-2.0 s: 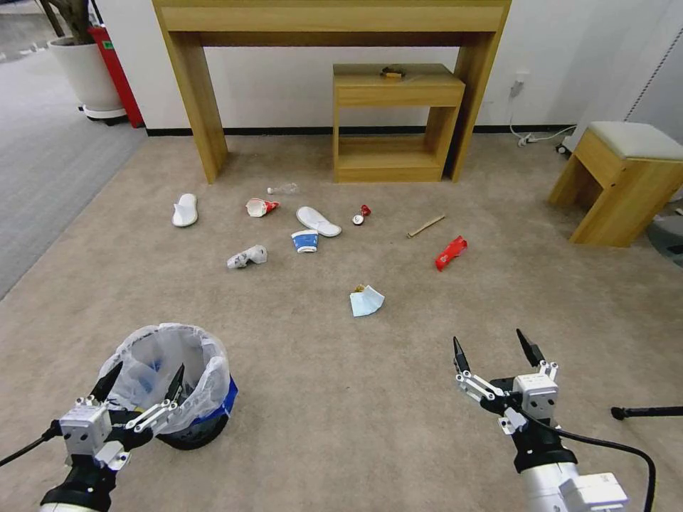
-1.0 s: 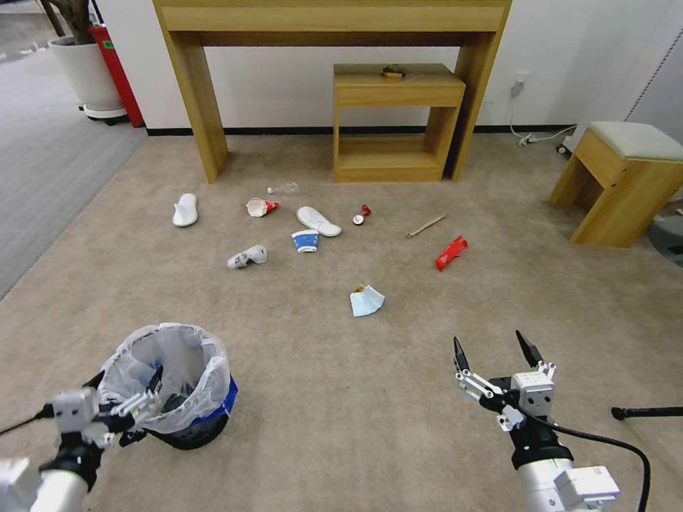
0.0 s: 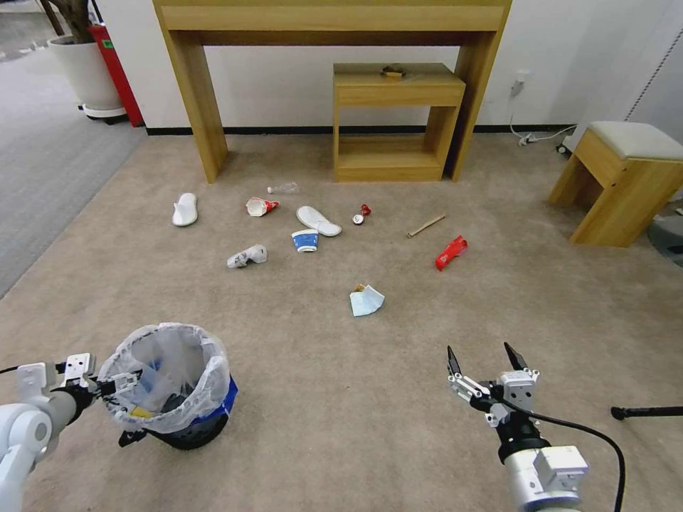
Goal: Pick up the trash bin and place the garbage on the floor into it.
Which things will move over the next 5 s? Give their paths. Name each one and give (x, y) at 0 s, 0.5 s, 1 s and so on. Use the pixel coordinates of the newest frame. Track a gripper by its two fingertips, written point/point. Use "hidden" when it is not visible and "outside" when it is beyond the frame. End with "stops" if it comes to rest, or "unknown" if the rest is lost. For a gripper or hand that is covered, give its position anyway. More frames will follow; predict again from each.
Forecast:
trash bin with plastic liner: (170, 385) (174, 378) (178, 372) (182, 365) (195, 379) (201, 396) (205, 402) (206, 401) (201, 406) (184, 418) (149, 436)
light blue face mask: (366, 302) (366, 302) (366, 302) (366, 302) (372, 308) (381, 318) (390, 325) (396, 336) (400, 355) (403, 370) (403, 378)
yellow snack wrapper: (362, 293) (362, 293) (362, 293) (362, 293) (368, 299) (377, 309) (385, 316) (391, 326) (395, 345) (397, 359) (398, 367)
crumpled white plastic bag: (248, 257) (248, 257) (248, 257) (248, 257) (251, 262) (256, 269) (261, 275) (264, 283) (261, 297) (259, 308) (257, 314)
blue paper cup: (305, 241) (305, 241) (305, 241) (305, 241) (309, 245) (315, 251) (321, 257) (325, 264) (325, 276) (324, 286) (323, 290)
white slipper: (318, 222) (318, 222) (318, 222) (318, 222) (322, 225) (328, 231) (334, 236) (337, 242) (338, 253) (338, 261) (337, 265)
robot's left gripper: (97, 381)/(143, 373) (115, 379)/(139, 375) (127, 378)/(129, 378) (134, 361)/(134, 361) (152, 405)/(152, 404) (150, 400)/(151, 400) (152, 394)/(153, 394) (154, 395)/(154, 395) (153, 398)/(153, 398) (136, 422)/(136, 422) (94, 445)/(94, 445)
robot's right gripper: (506, 346)/(449, 350) (508, 346)/(451, 348) (509, 343)/(452, 344) (526, 327)/(466, 326) (534, 317)/(471, 316) (532, 315)/(469, 315) (531, 321)/(469, 321) (526, 324)/(465, 323) (524, 325)/(464, 325) (527, 327)/(467, 327) (496, 337)/(448, 340)

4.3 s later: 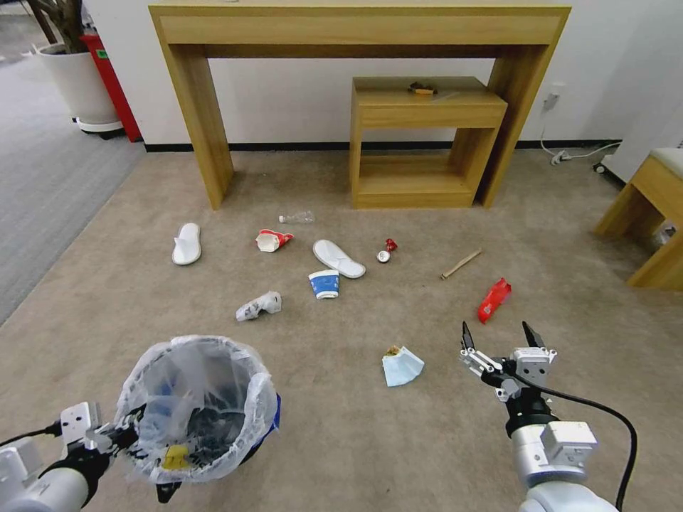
trash bin with plastic liner: (197, 411) (163, 429) (142, 439) (142, 438) (143, 438) (141, 436) (138, 433) (143, 431) (154, 429) stops
light blue face mask: (402, 367) (403, 375) (403, 380) (403, 380) (403, 380) (402, 380) (399, 381) (397, 379) (396, 375) stops
robot's left gripper: (145, 407)/(145, 407) (112, 435)/(112, 435) (83, 448)/(83, 448) (77, 450)/(77, 450) (83, 448)/(83, 448) (82, 446)/(82, 446) (80, 441)/(80, 441) (82, 434)/(82, 434) (99, 431)/(99, 431) stops
robot's right gripper: (524, 325)/(464, 325) (520, 329)/(464, 330) (464, 353)/(427, 360) (417, 358)/(386, 364) (424, 368)/(391, 374) (412, 376)/(390, 381) (403, 380)/(399, 381) (406, 363)/(403, 363) (399, 333)/(399, 333) (417, 370)/(401, 374) (408, 370)/(385, 377)

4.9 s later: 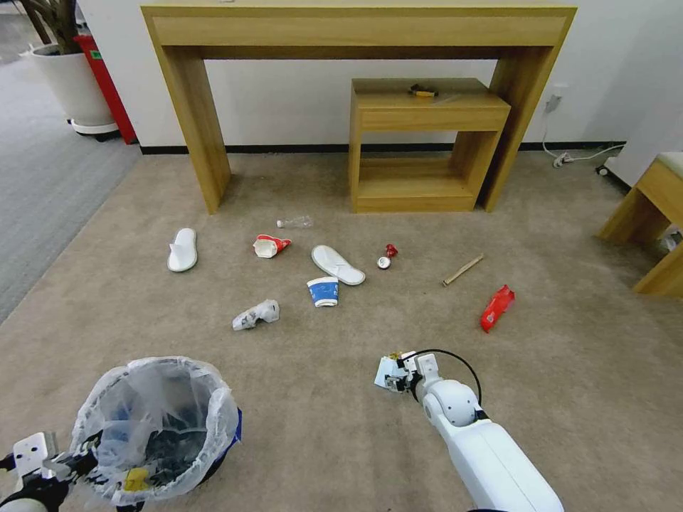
trash bin with plastic liner: (156, 431) (157, 430) (161, 430) (170, 429) (187, 426) (201, 412) (200, 413) (197, 414) (201, 415) (203, 425) (207, 424)
light blue face mask: (396, 373) (395, 372) (392, 357) (365, 321) (264, 314) (191, 395) (215, 437) (219, 446) (221, 448) (223, 457) (227, 456)
robot's left gripper: (101, 434)/(101, 434) (101, 433)/(101, 433) (107, 429)/(108, 429) (119, 430)/(119, 430) (138, 425)/(139, 425) (152, 411)/(153, 410) (151, 411)/(151, 411) (146, 412)/(147, 412) (149, 413)/(149, 413) (151, 421)/(152, 421) (156, 420)/(156, 420)
robot's right gripper: (414, 369)/(386, 376) (400, 373)/(392, 376) (395, 368)/(395, 368) (370, 308)/(370, 308) (254, 312)/(254, 312) (197, 394)/(197, 395) (210, 377)/(189, 404) (327, 296)/(294, 323) (427, 348)/(397, 363) (411, 355)/(383, 369) (411, 358)/(387, 370)

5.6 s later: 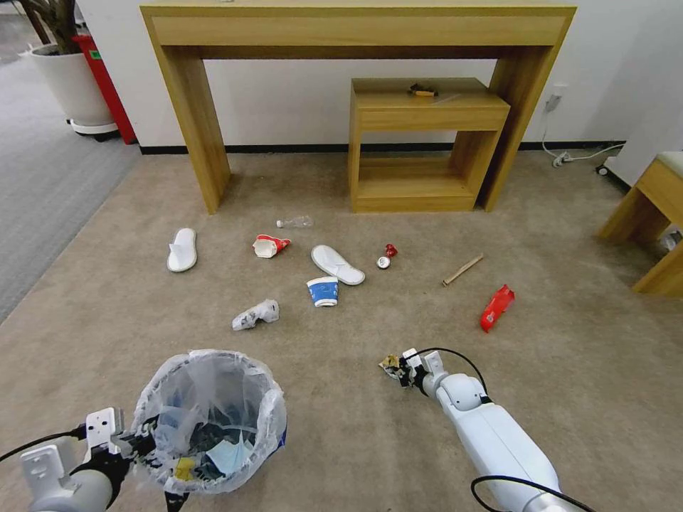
trash bin with plastic liner: (209, 422) (211, 423) (213, 422) (217, 419) (220, 417) (222, 415) (218, 415) (214, 417) (215, 419) stops
light blue face mask: (229, 454) (232, 455) (234, 453) (239, 450) (240, 449) (242, 448) (237, 449) (233, 451) (234, 454) stops
yellow snack wrapper: (394, 367) (394, 344) (346, 304) (269, 320) (258, 369) (247, 419) (241, 429) (238, 431) (240, 433) stops
crumpled white plastic bag: (256, 315) (256, 315) (256, 315) (256, 315) (256, 315) (256, 315) (256, 315) (256, 315) (261, 320) (273, 332) (305, 354)
blue paper cup: (323, 291) (323, 291) (323, 291) (323, 291) (323, 291) (323, 291) (323, 291) (323, 291) (328, 296) (335, 303) hidden
white slipper: (337, 266) (337, 266) (337, 266) (337, 266) (337, 266) (337, 266) (337, 266) (337, 266) (342, 269) (355, 277) (386, 293)
robot's left gripper: (157, 417)/(157, 417) (160, 417)/(160, 417) (162, 415)/(162, 415) (167, 412)/(167, 412) (169, 410)/(169, 410) (170, 409)/(171, 409) (163, 411)/(163, 411) (163, 413)/(164, 413) stops
robot's right gripper: (399, 366)/(393, 369) (398, 357)/(398, 357) (356, 282)/(356, 282) (215, 347)/(215, 348) (234, 382)/(226, 393) (239, 365)/(212, 402) (297, 301)/(260, 338) (428, 293)/(389, 312) (433, 300)/(393, 315) (429, 301)/(389, 316) (425, 301)/(386, 316)

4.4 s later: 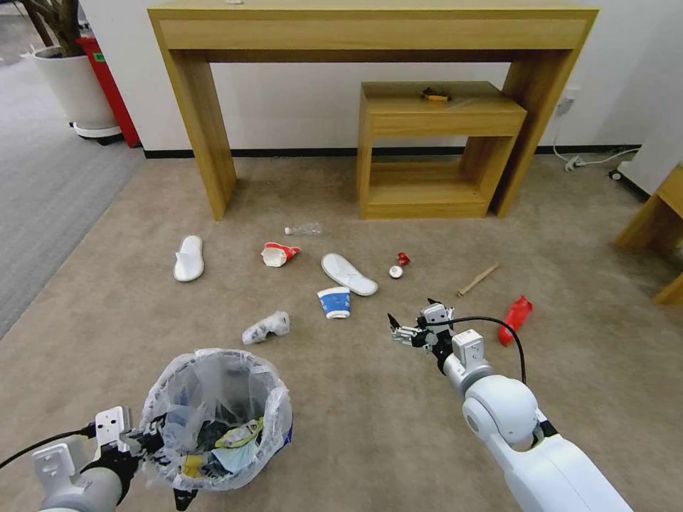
trash bin with plastic liner: (216, 420) (217, 422) (218, 423) (218, 425) (219, 428) (219, 429) (218, 428) (218, 429) (223, 428) (229, 416) (230, 411)
light blue face mask: (235, 455) (236, 457) (237, 458) (238, 459) (238, 462) (238, 463) (236, 461) (237, 462) (242, 462) (246, 451) (247, 445)
yellow snack wrapper: (240, 434) (241, 435) (242, 436) (242, 438) (242, 441) (242, 441) (240, 439) (241, 440) (245, 440) (250, 430) (251, 425)
crumpled white plastic bag: (267, 327) (298, 349) (330, 371) (355, 388) (355, 388) (358, 386) (361, 371) (338, 315) (250, 295) (206, 364) (200, 391)
blue paper cup: (335, 303) hidden hidden hidden (424, 354) stops
white slipper: (349, 274) (380, 290) (411, 306) (435, 319) stops
robot's left gripper: (165, 415)/(165, 415) (166, 416)/(166, 416) (167, 416)/(167, 416) (167, 420)/(167, 420) (168, 422)/(168, 422) (168, 424)/(169, 424) (167, 420)/(167, 420) (168, 421)/(168, 421) (174, 420)/(174, 420) (183, 400)/(183, 400) (182, 399)/(182, 399)
robot's right gripper: (429, 301)/(389, 316) (427, 301)/(387, 316) (420, 307)/(381, 321) (402, 355)/(364, 358) (385, 384)/(349, 380) (370, 389)/(347, 385) (373, 374)/(366, 373) (340, 301)/(340, 301) (242, 305)/(242, 305) (196, 385)/(196, 385) (206, 376)/(197, 401)

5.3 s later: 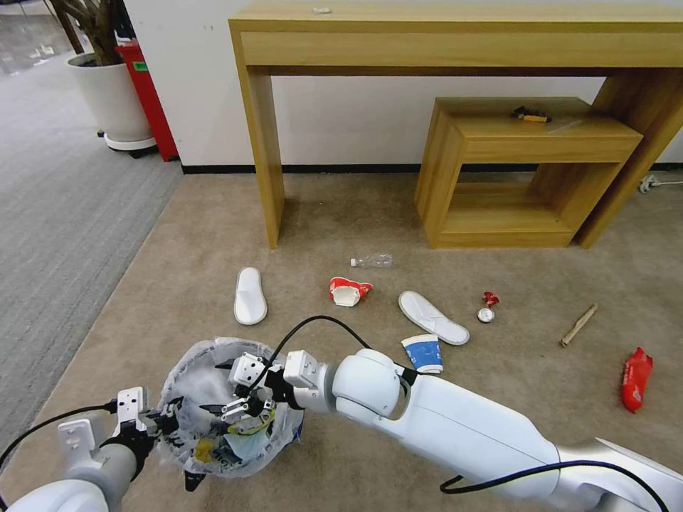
trash bin with plastic liner: (229, 410) (225, 417) (227, 422) (227, 422) (203, 432) (174, 443) (150, 451) (128, 460) (120, 467) (122, 466) (125, 463)
light blue face mask: (246, 444) (246, 449) (249, 454) (250, 455) (229, 464) hidden hidden hidden hidden hidden hidden
yellow snack wrapper: (251, 423) (246, 422) (249, 428) (250, 429) (229, 438) (204, 448) (182, 454) (161, 463) (154, 471) (156, 469) (159, 465)
crumpled white plastic bag: (203, 397) (228, 434) (231, 438) (232, 438) (210, 449) (186, 461) (166, 468) (147, 479) (141, 486) (144, 484) (146, 481)
blue paper cup: (424, 354) (424, 354) (424, 354) (424, 354) (427, 370) (431, 383) (434, 399) (435, 406) (435, 406) (439, 403) (444, 400)
white slipper: (433, 318) (433, 318) (433, 318) (433, 318) (436, 331) (439, 342) (443, 356) (445, 362) stops
robot's left gripper: (182, 398)/(183, 398) (177, 405)/(177, 405) (179, 410)/(179, 410) (180, 412)/(180, 412) (152, 428)/(153, 428) (111, 447)/(111, 447) (102, 454)/(102, 454) (73, 463)/(74, 463) (64, 482)/(65, 482) (71, 478)/(71, 478) (71, 474)/(72, 474)
robot's right gripper: (220, 367)/(204, 409) (264, 304)/(232, 347) (388, 289)/(353, 310) (445, 313)/(407, 327) (447, 312)/(409, 325) (455, 313)/(418, 326) (454, 324)/(417, 337) (438, 367)/(404, 379) (450, 398)/(416, 409) (450, 398)/(416, 408) (446, 398)/(423, 404)

